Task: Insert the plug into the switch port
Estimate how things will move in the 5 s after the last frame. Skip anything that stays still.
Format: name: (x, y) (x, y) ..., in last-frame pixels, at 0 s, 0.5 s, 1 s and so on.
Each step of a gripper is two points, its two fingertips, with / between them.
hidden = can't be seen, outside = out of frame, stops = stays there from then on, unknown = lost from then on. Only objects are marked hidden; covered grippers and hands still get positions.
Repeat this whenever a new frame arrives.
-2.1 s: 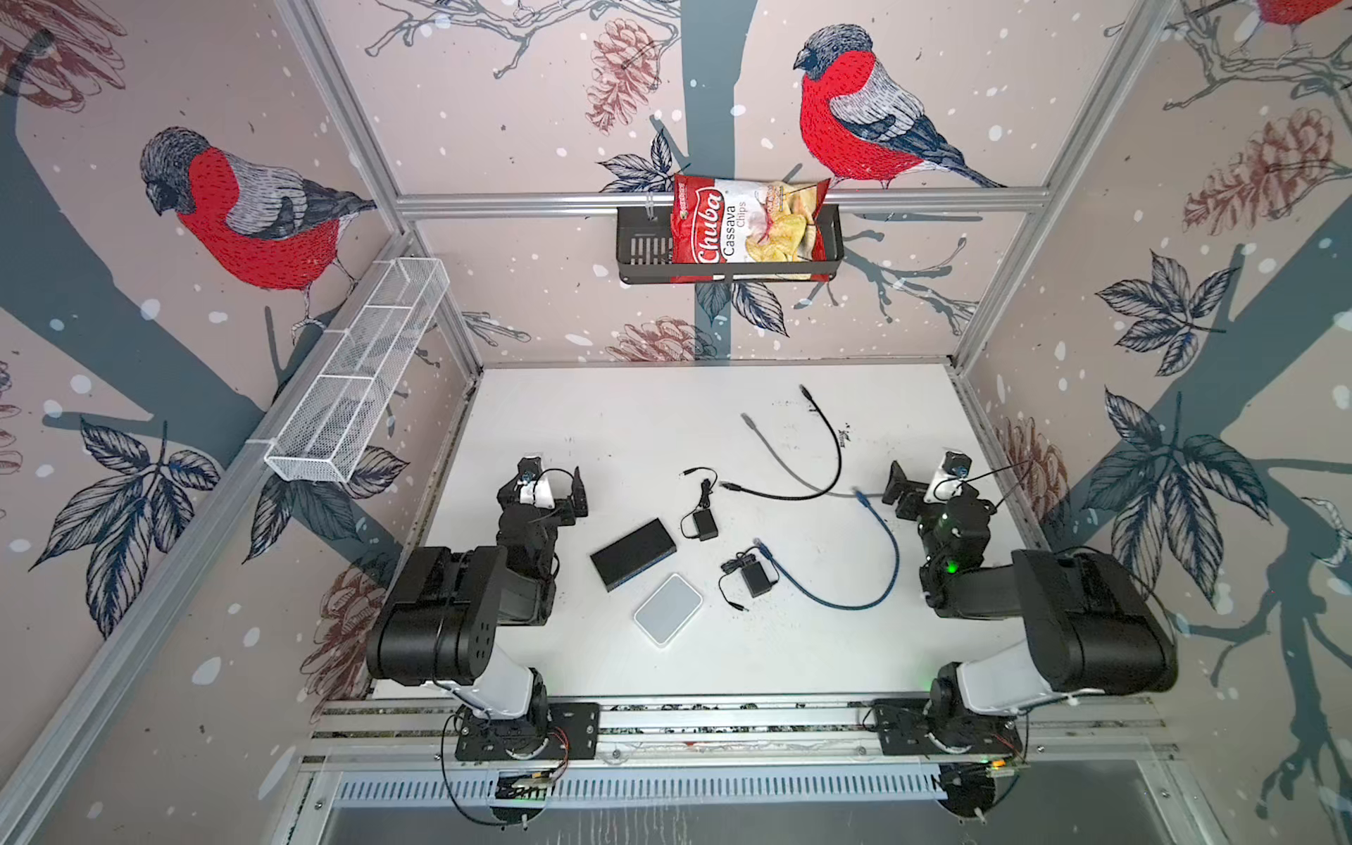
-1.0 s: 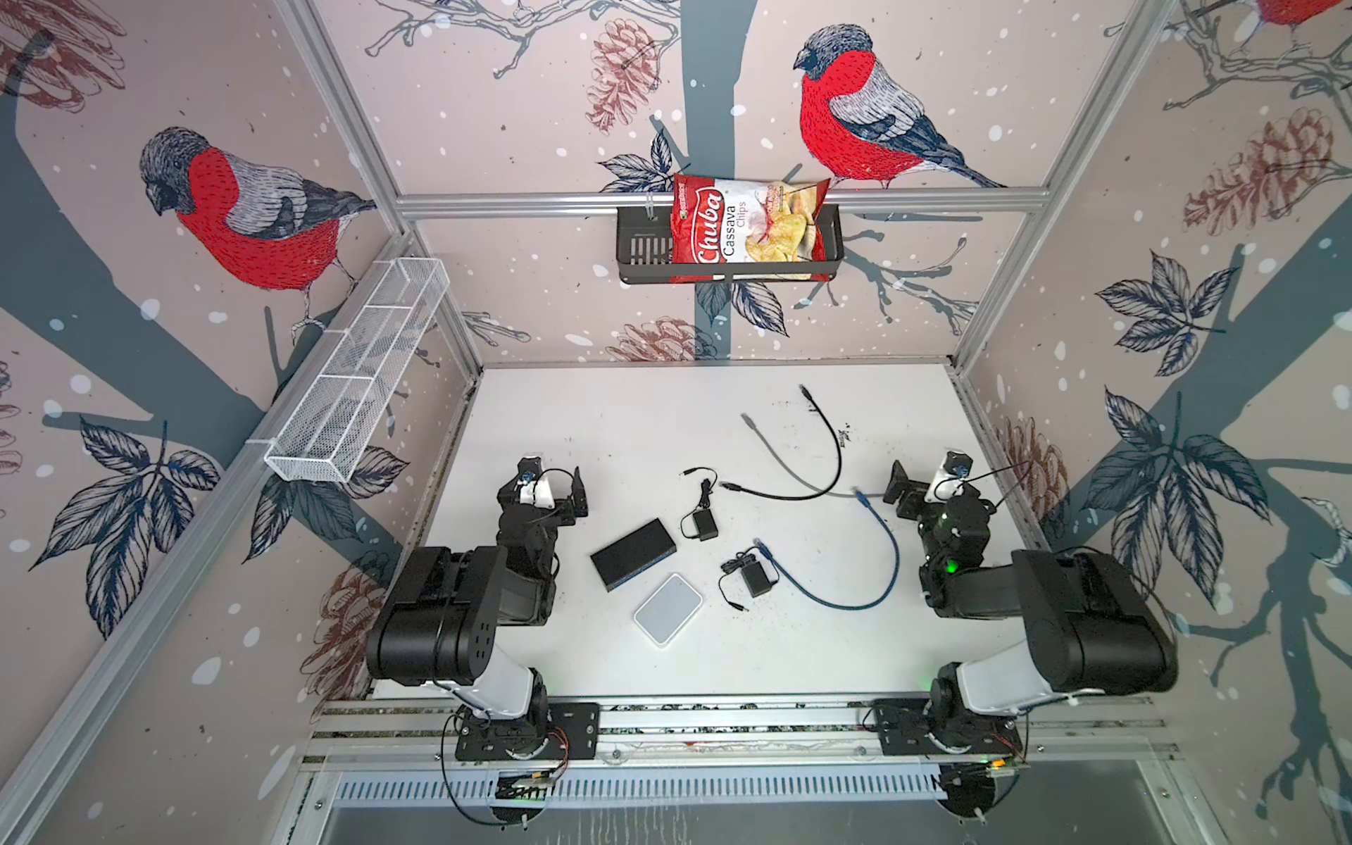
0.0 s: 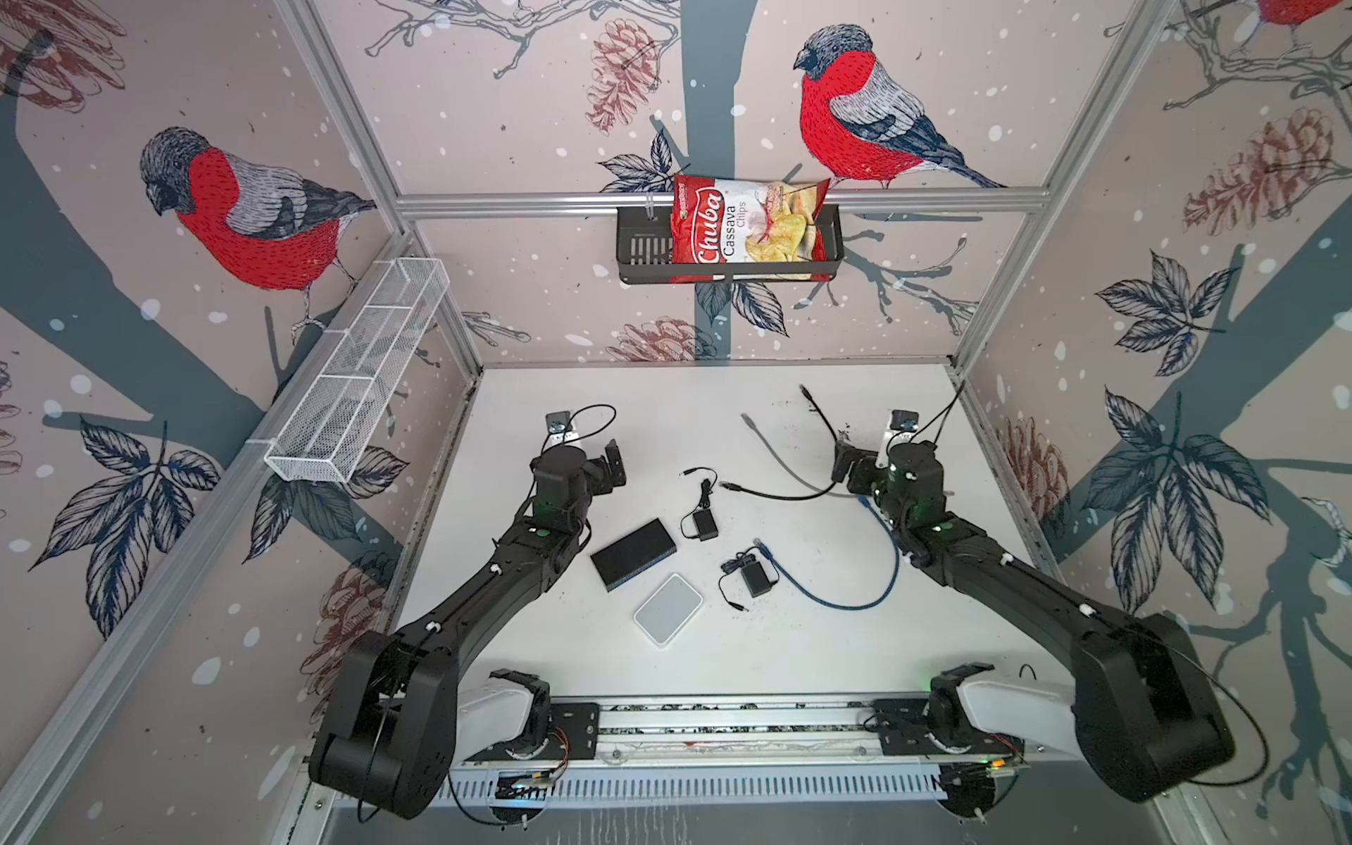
black power adapter with thin cord and plug: (750, 575) (750, 575) (750, 575) (750, 575) (762, 565) (782, 549) (782, 549) hidden hidden hidden (787, 548)
robot's left gripper: (558, 451)/(610, 442) (616, 487)/(667, 486) (634, 491)/(684, 491) (640, 490)/(690, 491) (642, 490)/(693, 493) (652, 497)/(702, 502) (654, 502)/(704, 504) (643, 505)/(692, 503) (640, 502)/(689, 497) (638, 498)/(687, 492) (653, 497)/(699, 501)
robot's right gripper: (839, 444)/(889, 451) (773, 508)/(819, 498) (738, 562)/(781, 541) (747, 575)/(791, 551) (770, 554)/(819, 543) (777, 536)/(827, 531) (750, 550)/(779, 538) (744, 559)/(761, 551) (746, 562)/(752, 558) (749, 557)/(750, 556) (747, 507)/(748, 507)

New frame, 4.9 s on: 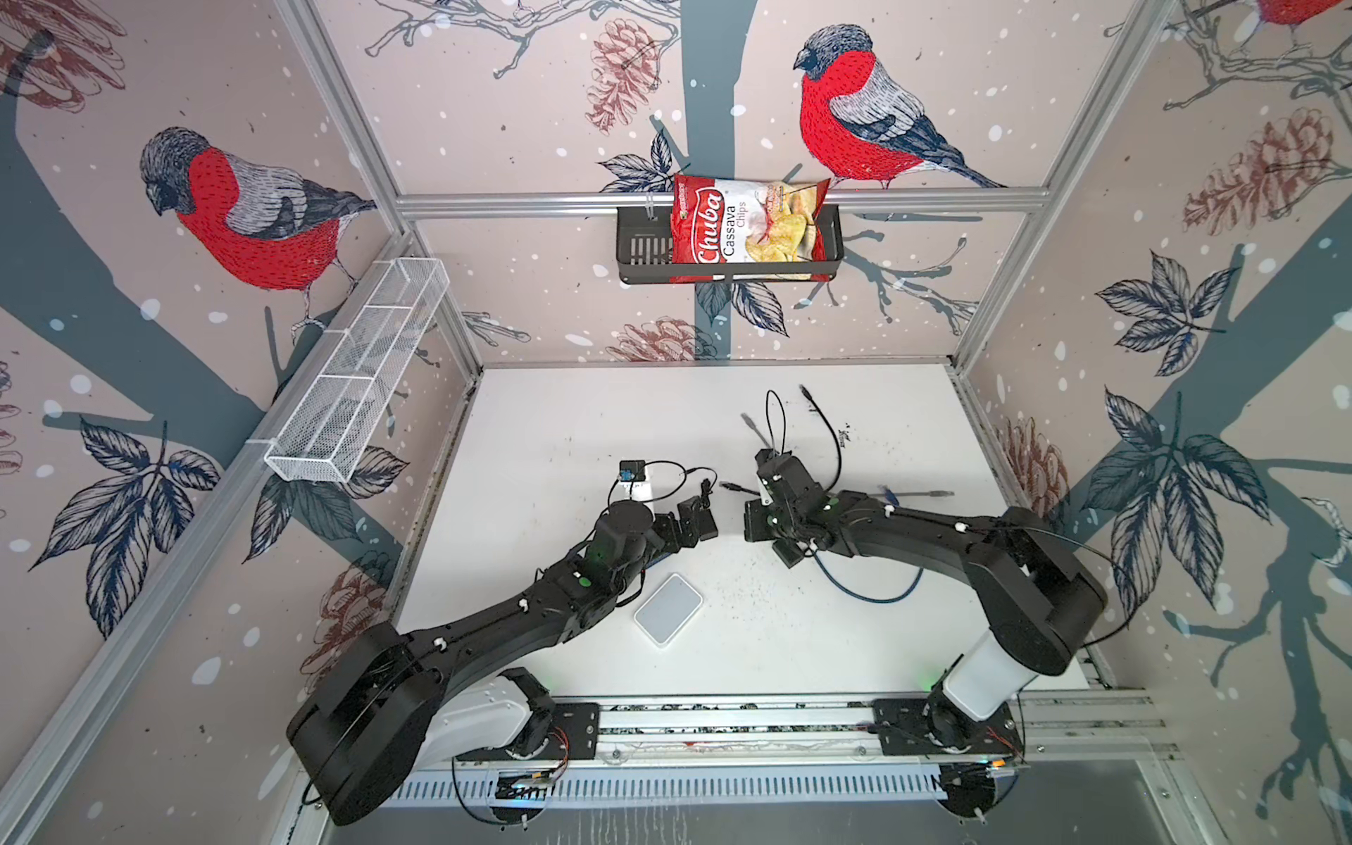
robot's left gripper: (647, 497)/(696, 498) (690, 509)/(728, 524) (721, 511)/(758, 529) (738, 493)/(770, 506) (750, 488)/(771, 496) (758, 492)/(762, 493) (746, 488)/(750, 491) (735, 505)/(743, 513) (725, 520)/(733, 530) (721, 527)/(733, 537) (688, 507)/(709, 513)
robot's right gripper: (747, 517)/(748, 517) (754, 484)/(755, 484) (758, 479)/(758, 480) (763, 475)/(763, 476) (765, 477)/(766, 477) (767, 478)/(767, 478) (773, 466)/(787, 467) (766, 470)/(785, 456) (767, 484)/(781, 465) (762, 461)/(777, 450) (738, 526)/(750, 515)

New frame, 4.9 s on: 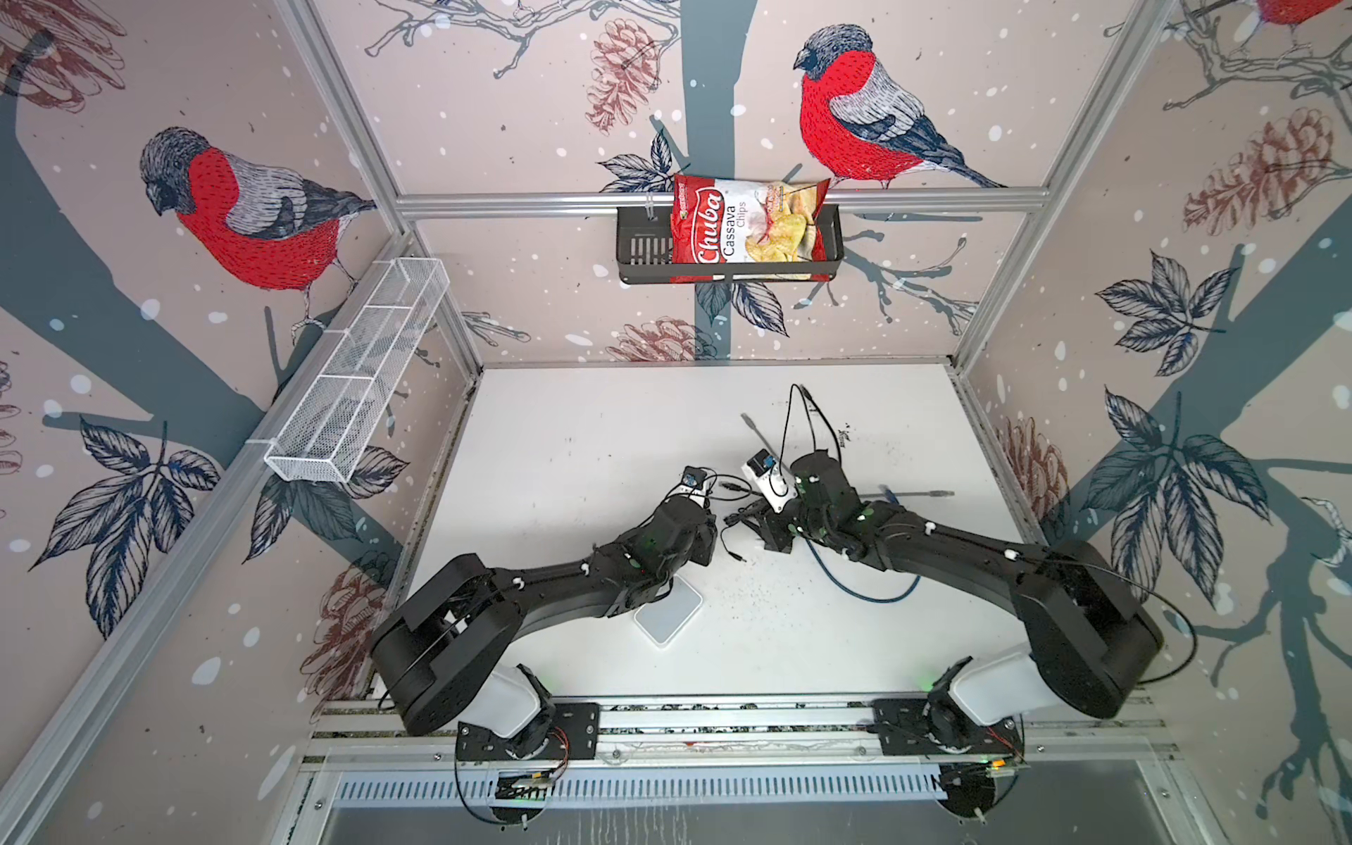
robot's left gripper: (694, 510)/(713, 517) (663, 500)/(701, 505) (650, 497)/(693, 500) (639, 494)/(690, 494) (660, 493)/(708, 503) (716, 501)/(753, 517) (738, 493)/(772, 507) (719, 497)/(752, 509) (686, 499)/(721, 505) (667, 500)/(703, 505) (663, 504)/(699, 509)
robot's right gripper: (741, 518)/(753, 507) (726, 553)/(735, 544) (724, 558)/(730, 552) (723, 549)/(724, 548) (747, 509)/(748, 509) (755, 476)/(756, 476) (763, 477)/(764, 477) (755, 471)/(761, 470) (738, 514)/(746, 510) (732, 546)/(740, 541) (729, 546)/(735, 541)

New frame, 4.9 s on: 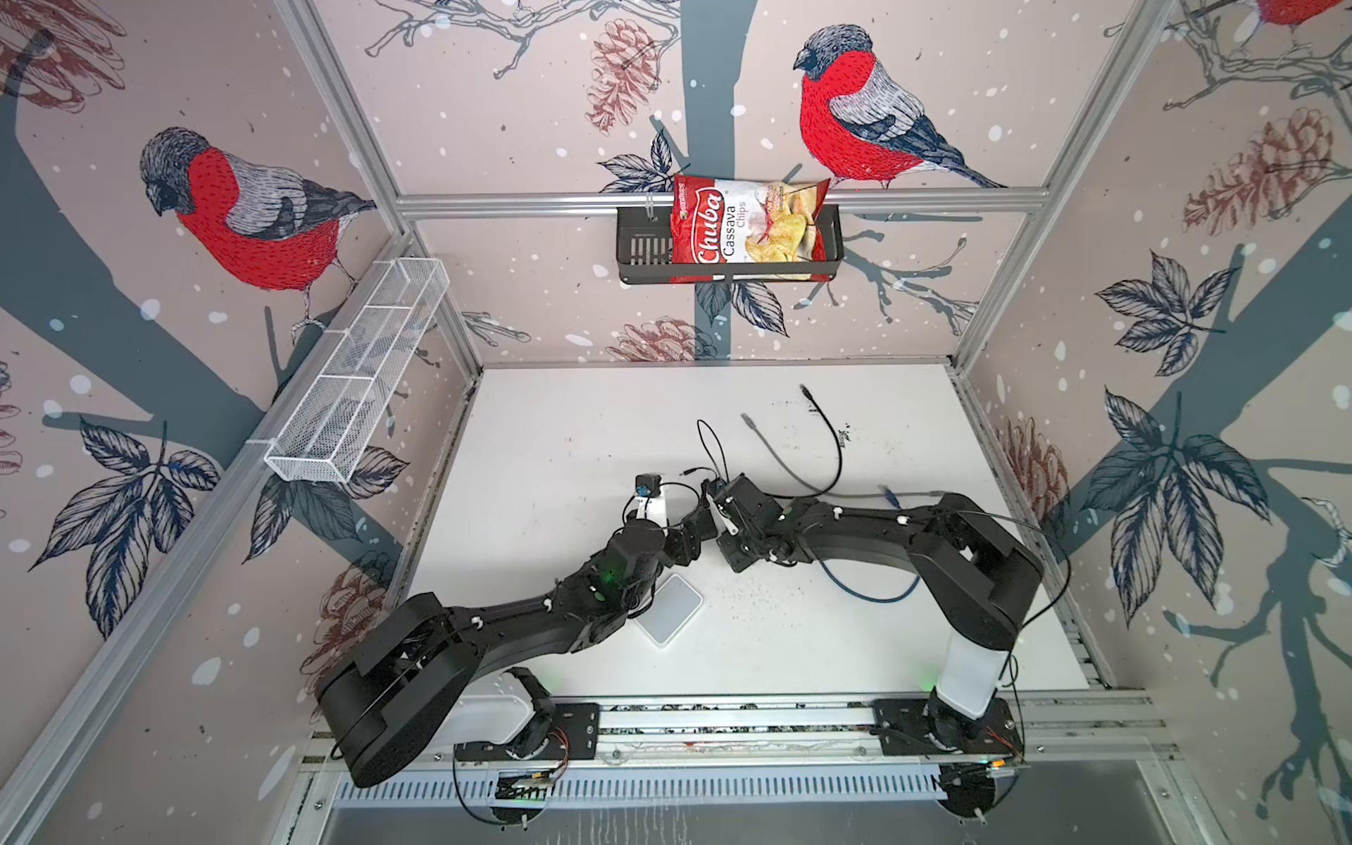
robot's left gripper: (663, 504)/(700, 508) (663, 504)/(699, 508) (681, 506)/(717, 515) (721, 506)/(749, 515) (733, 504)/(756, 510) (746, 497)/(762, 502) (752, 496)/(759, 498) (753, 498)/(756, 499) (748, 498)/(752, 500) (741, 501)/(745, 504) (738, 508)/(741, 512)
robot's right gripper: (729, 546)/(736, 541) (731, 541)/(732, 541) (738, 505)/(739, 504) (744, 490)/(745, 490) (747, 486)/(748, 486) (749, 484)/(750, 483) (749, 484)/(750, 484) (750, 484)/(751, 484) (766, 475)/(775, 472) (780, 460)/(823, 447) (786, 472)/(830, 450)

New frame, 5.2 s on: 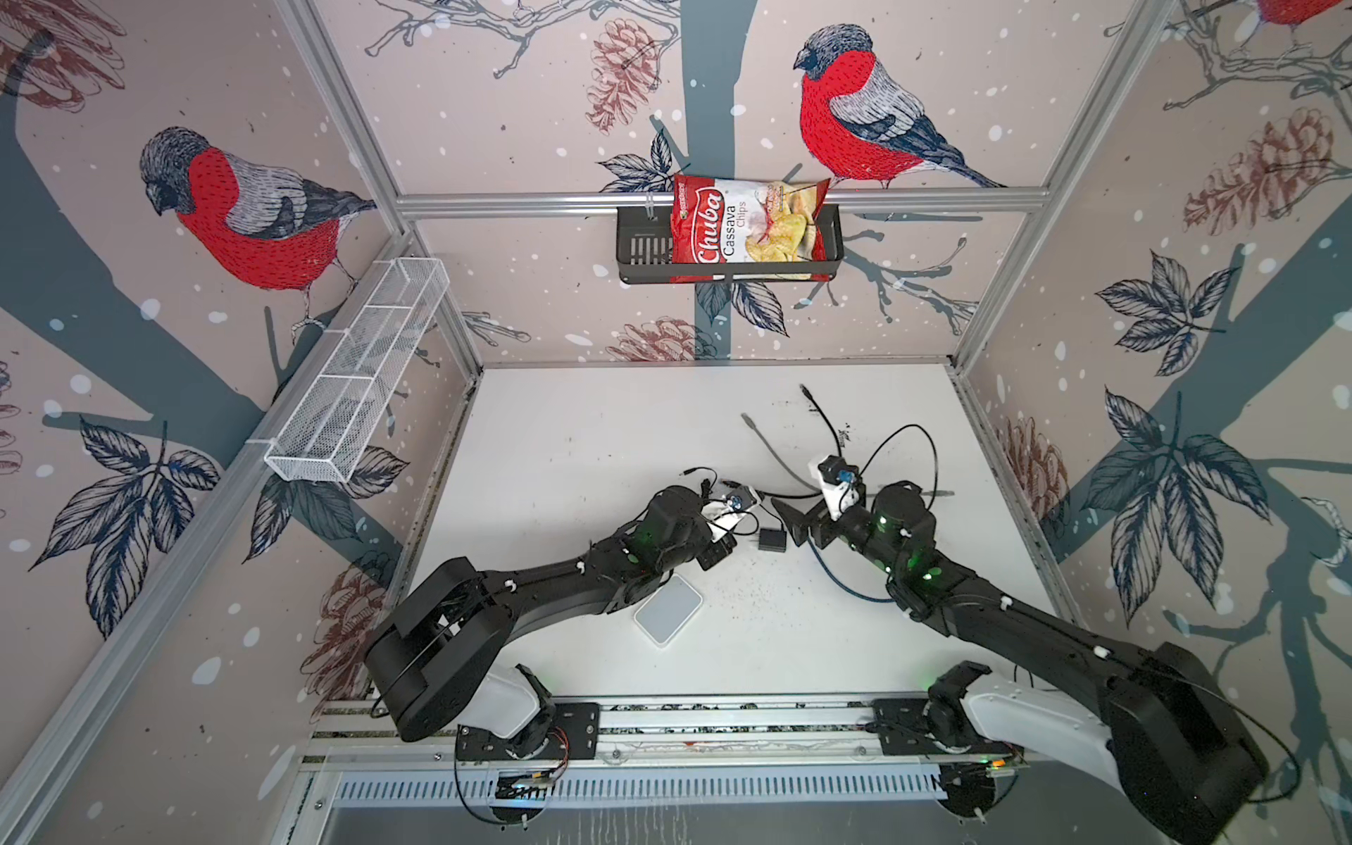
robot's left gripper: (737, 512)/(739, 516) (732, 520)/(733, 524) (733, 531)/(735, 535) (738, 532)/(739, 536) (739, 531)/(741, 536) (724, 500)/(744, 555) (700, 482)/(739, 524) (667, 544)/(709, 569) (657, 581)/(700, 599) (644, 602)/(692, 617) (646, 606)/(686, 621)
robot's right gripper: (775, 499)/(814, 466) (761, 527)/(778, 495) (750, 536)/(754, 515) (745, 544)/(746, 525) (742, 539)/(742, 534) (750, 529)/(750, 526) (756, 525)/(756, 523) stops

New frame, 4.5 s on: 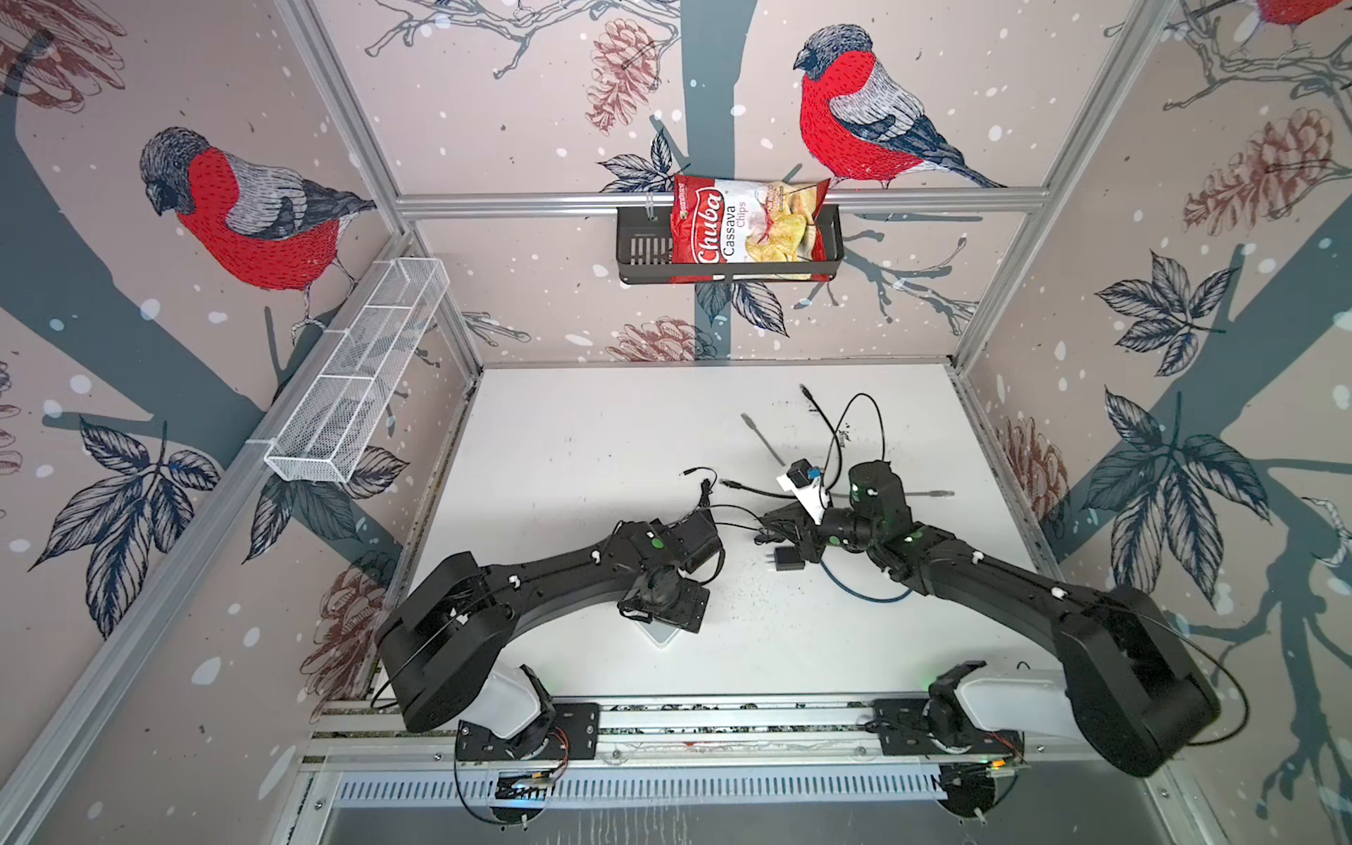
black power adapter with thin cord and plug: (786, 556) (786, 556) (786, 556) (792, 556) (796, 560) (790, 571) (784, 583) stops
small white network switch: (668, 608) (671, 607) (674, 606) (720, 564) (729, 547) (734, 529) (739, 511) stops
robot's left gripper: (644, 602)/(692, 617) (646, 606)/(686, 621) (659, 595)/(694, 610) (698, 543)/(728, 567) (720, 505)/(743, 538) stops
robot's right gripper: (765, 520)/(766, 519) (765, 521)/(766, 519) (767, 519)/(768, 517) (789, 498)/(790, 496) (803, 493)/(804, 492) (790, 500)/(792, 499) (779, 513)/(780, 512) (772, 513)/(773, 511) stops

